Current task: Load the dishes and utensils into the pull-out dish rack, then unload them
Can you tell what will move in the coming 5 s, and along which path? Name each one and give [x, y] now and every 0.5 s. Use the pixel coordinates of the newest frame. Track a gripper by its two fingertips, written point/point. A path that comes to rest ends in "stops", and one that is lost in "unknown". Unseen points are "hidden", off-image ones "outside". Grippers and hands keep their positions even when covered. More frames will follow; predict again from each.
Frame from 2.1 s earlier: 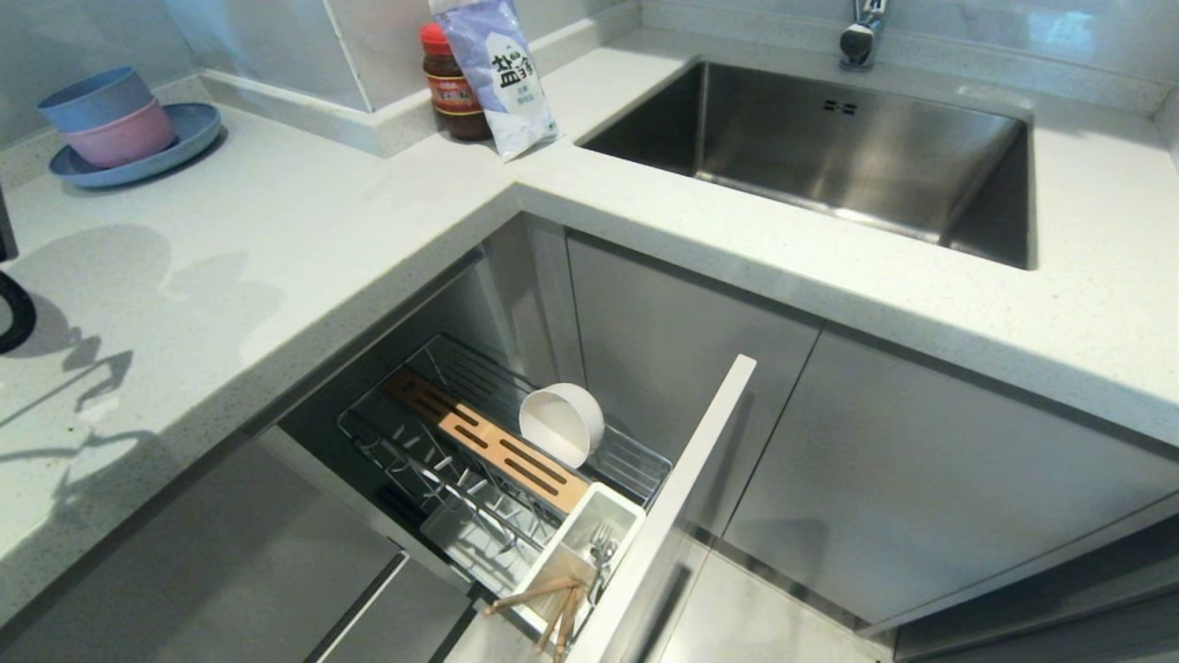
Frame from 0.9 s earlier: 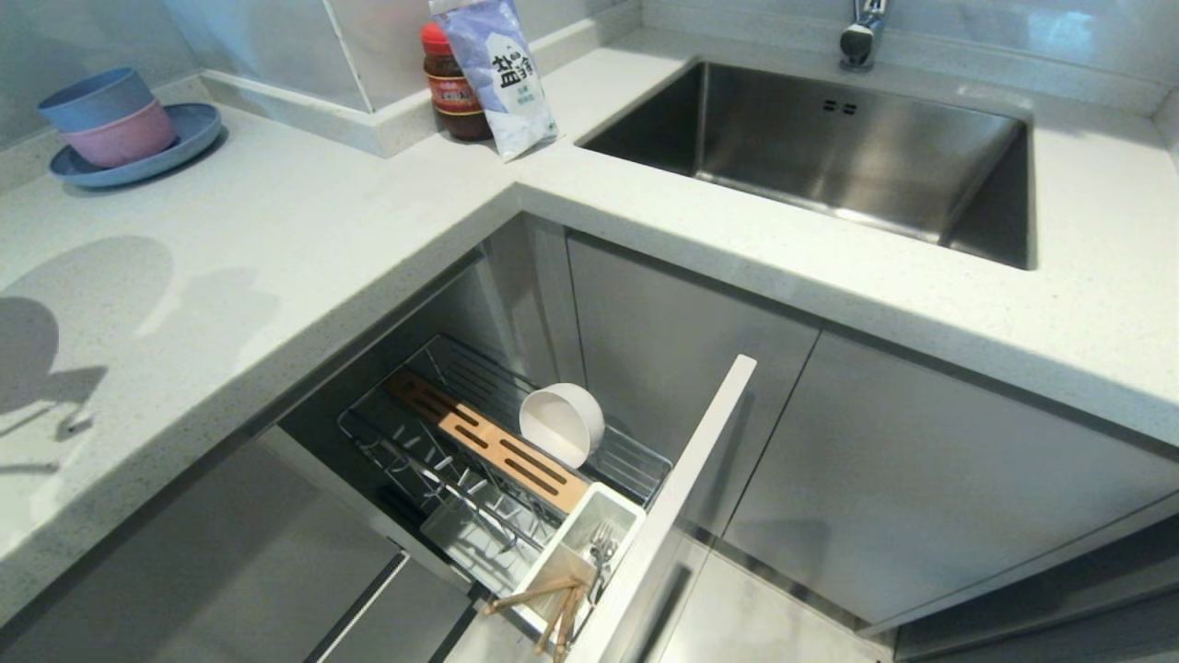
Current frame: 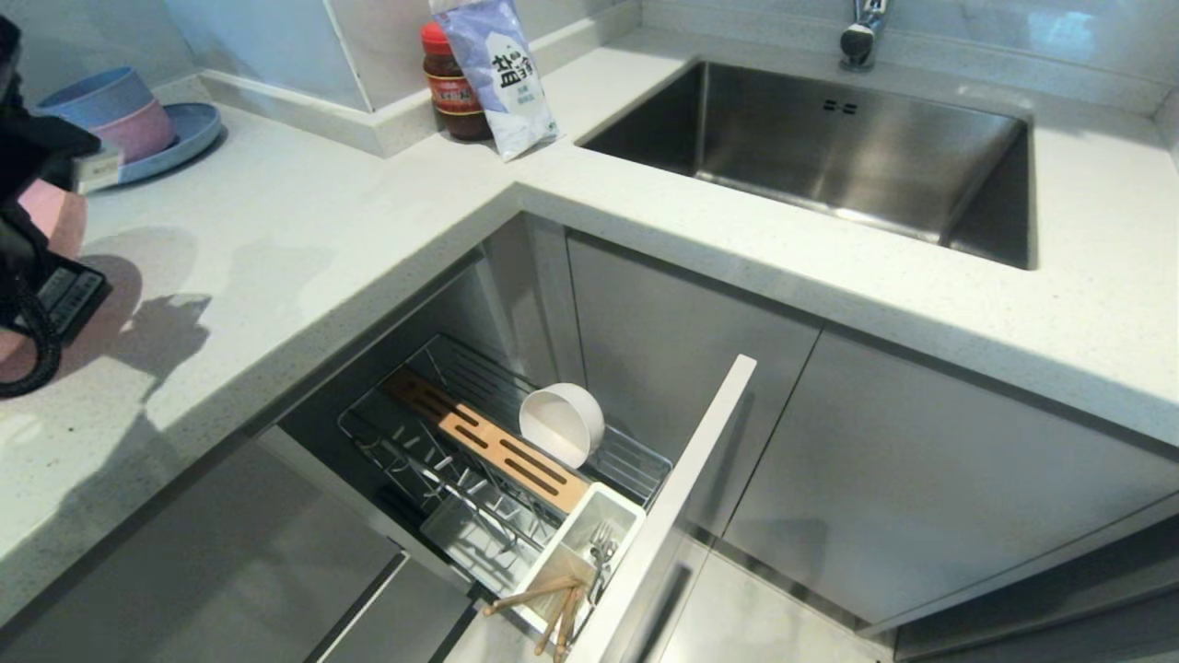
pink plate: [11, 267] [35, 293] [49, 299] [61, 304] stops
robot's left gripper: [40, 303]/[52, 308] [76, 330]/[87, 335] [82, 315]/[154, 349] [118, 296]/[231, 323] [149, 253]/[235, 232] [157, 147]/[159, 146] [368, 220]/[370, 218] [498, 334]/[500, 333] [536, 389]/[537, 388] [544, 431]/[575, 414] [552, 429]/[607, 401]

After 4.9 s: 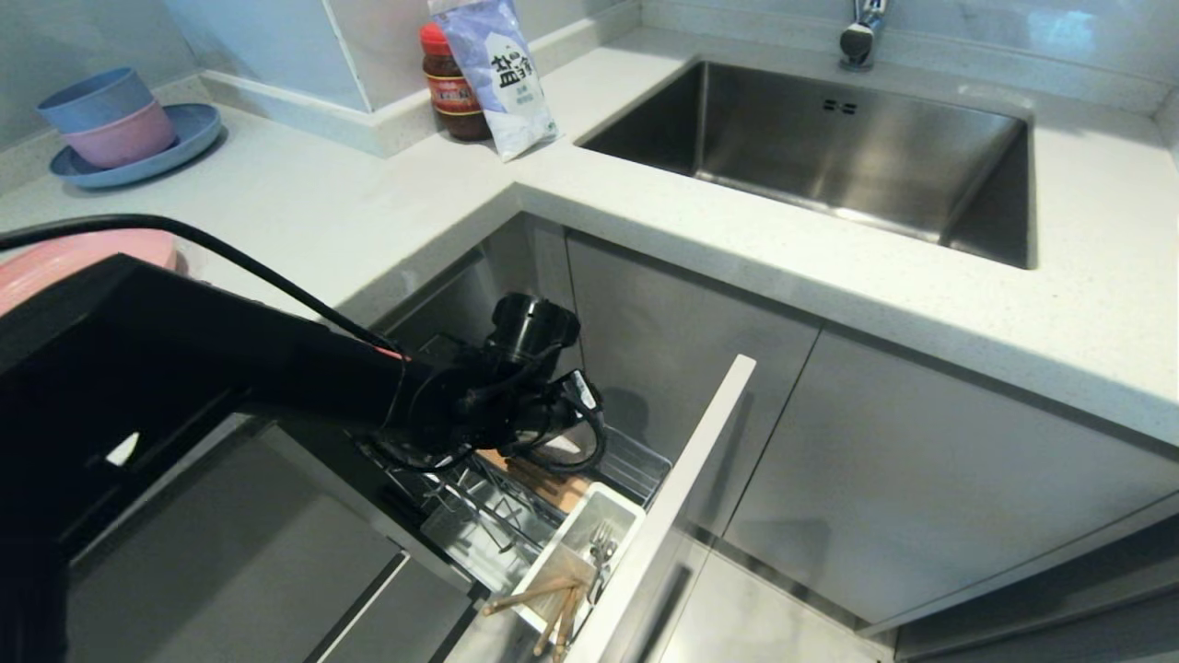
white bowl: [560, 425] [560, 425] [560, 425] [555, 422] [523, 382] [450, 287] [377, 193] hidden hidden hidden hidden
robot's left gripper: [551, 428]/[604, 401] [558, 411]/[620, 382] [567, 404]/[603, 387] [583, 395]/[586, 393] [583, 375]/[584, 375] [578, 323]/[579, 323] [498, 189]/[499, 188] outside outside outside outside

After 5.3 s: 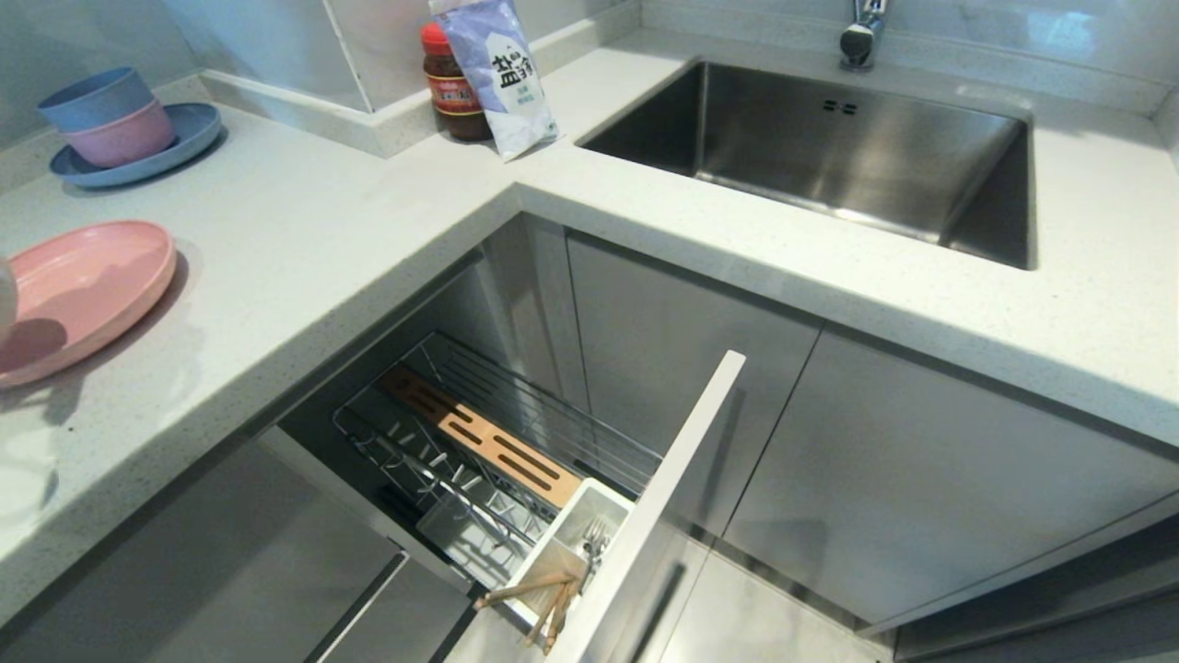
white bowl: [0, 304] [8, 303] [34, 286] [48, 289] [48, 289] [48, 289] [48, 289] [48, 289] [48, 289] hidden hidden
robot's left gripper: outside [21, 290]/[23, 290] outside/[57, 285] outside/[52, 257] outside outside [162, 134]/[163, 132] [394, 326]/[396, 325] [441, 484]/[443, 484] [459, 557]/[460, 557] [459, 572]/[470, 572]

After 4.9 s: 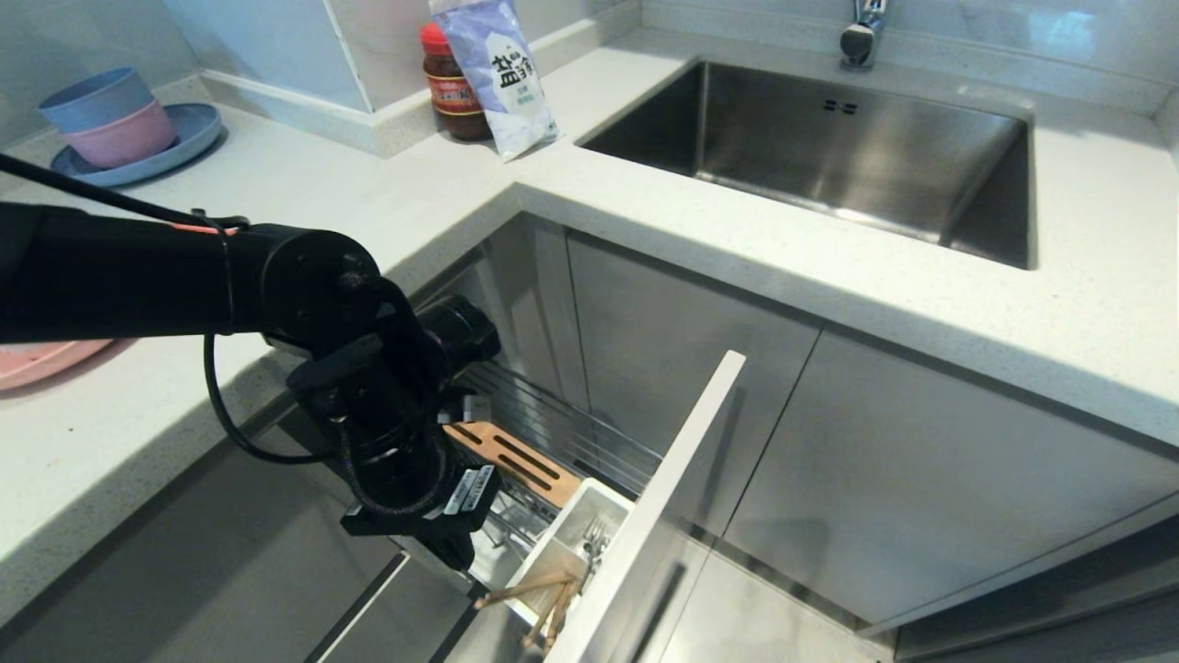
robot's left gripper: [467, 565]/[469, 565] [454, 578]/[509, 580] [465, 596]/[545, 603] [452, 617]/[541, 631] [446, 609]/[538, 622] [446, 598]/[540, 608] [431, 593]/[525, 605] [429, 603]/[524, 619] [423, 615]/[519, 636] [417, 628]/[515, 653] [418, 633]/[519, 654]

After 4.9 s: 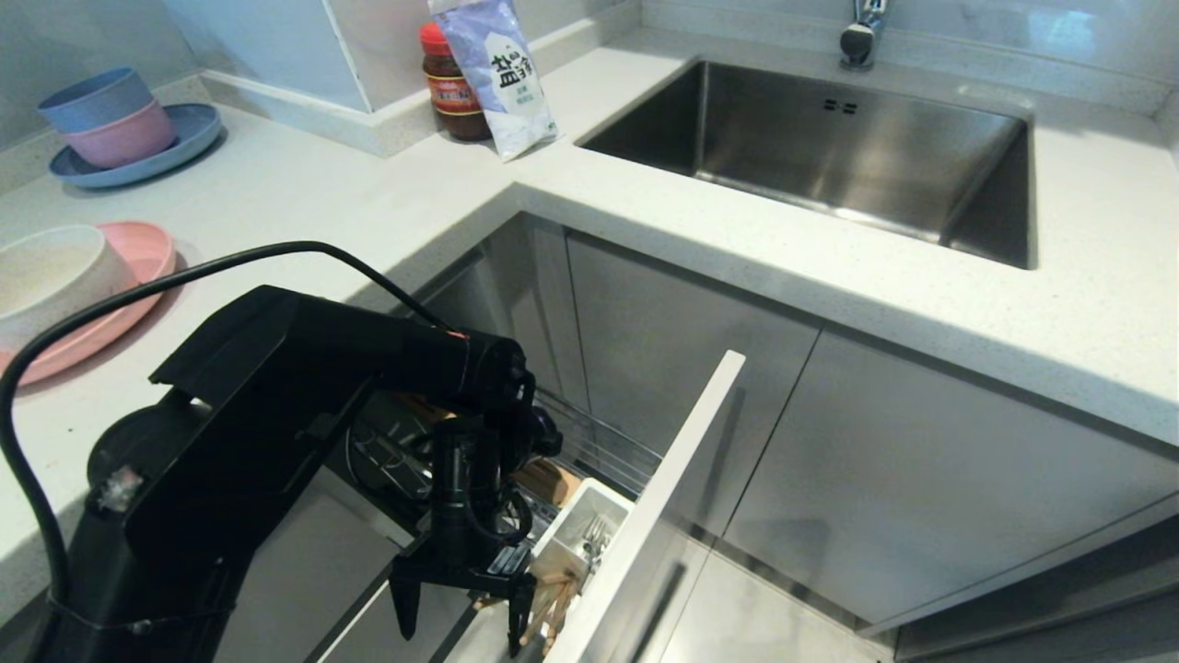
wooden chopstick: [523, 589] [523, 589] [523, 589] [522, 587] [522, 585] [509, 579] [489, 575] [464, 568] [395, 492] [304, 381] [214, 271]
robot's left gripper: [416, 633]/[516, 656] [424, 634]/[525, 653] [460, 638]/[493, 644] [486, 644]/[494, 645] [497, 644]/[506, 645] [469, 642]/[477, 643] [439, 652]/[449, 654] [412, 659]/[422, 661] [360, 655]/[370, 659] [250, 610]/[258, 615] [88, 492]/[89, 494]

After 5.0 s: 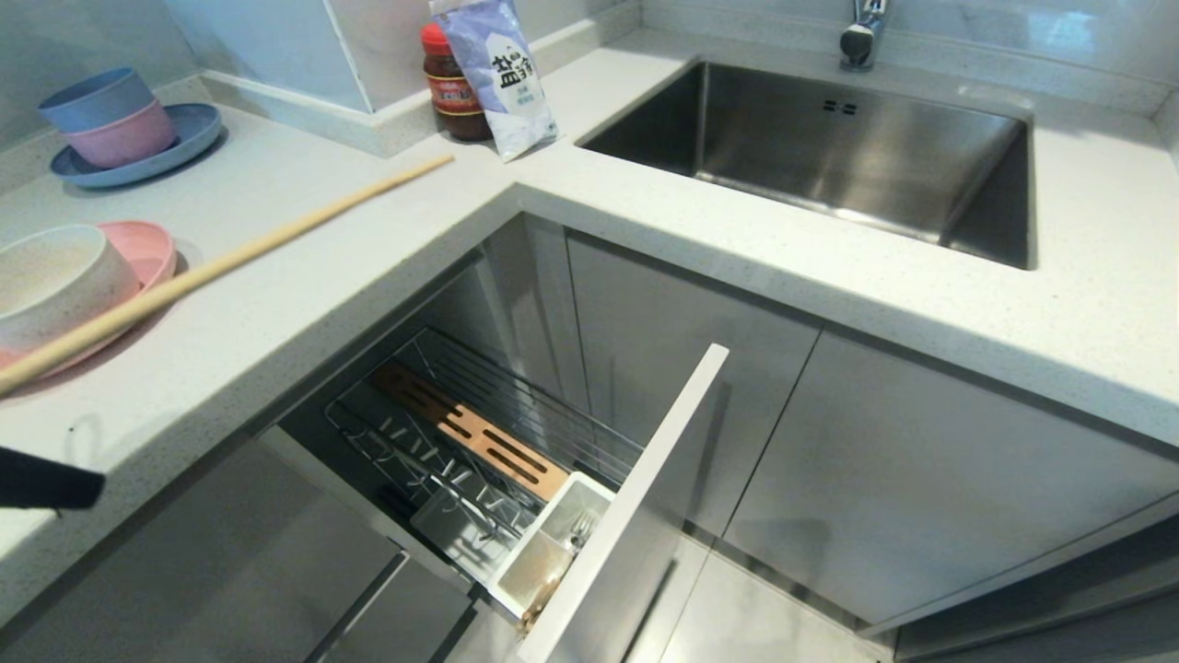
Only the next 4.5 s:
robot's left gripper: [88, 492]/[89, 494] outside outside outside outside outside outside outside stops

